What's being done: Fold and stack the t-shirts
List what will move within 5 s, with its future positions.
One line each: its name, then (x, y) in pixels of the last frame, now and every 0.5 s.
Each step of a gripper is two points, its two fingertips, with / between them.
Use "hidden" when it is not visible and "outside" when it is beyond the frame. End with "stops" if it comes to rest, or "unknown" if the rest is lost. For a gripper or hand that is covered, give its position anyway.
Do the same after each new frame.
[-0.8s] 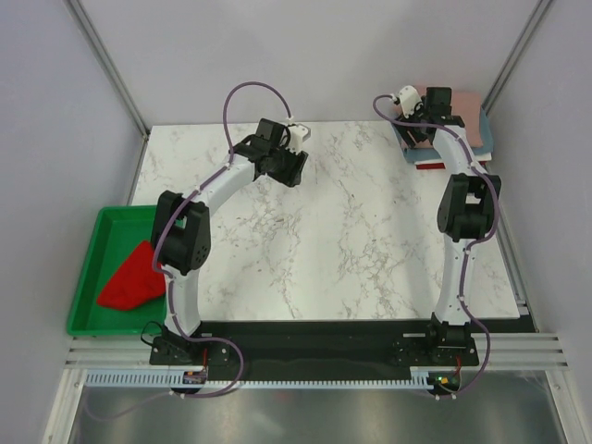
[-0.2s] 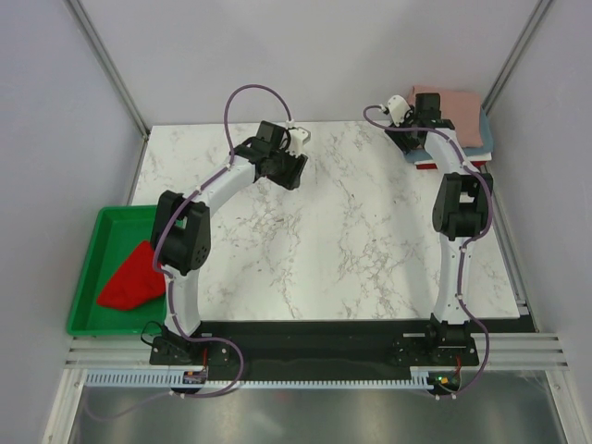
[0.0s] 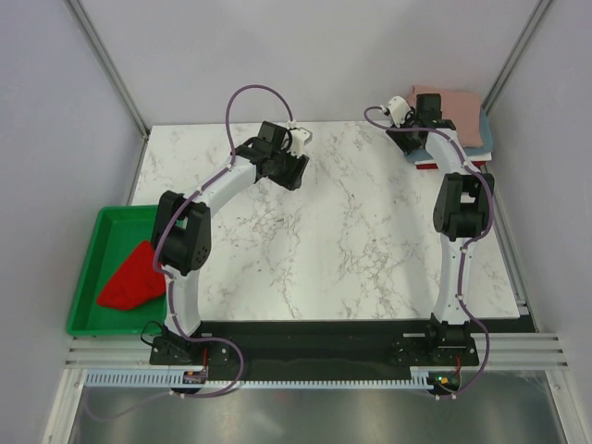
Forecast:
robot's left gripper: (287, 178)/(300, 186) (288, 178)/(301, 186) (290, 179)/(303, 187) (291, 179)/(304, 187) (292, 179)/(305, 188) (293, 180)/(306, 189) stops

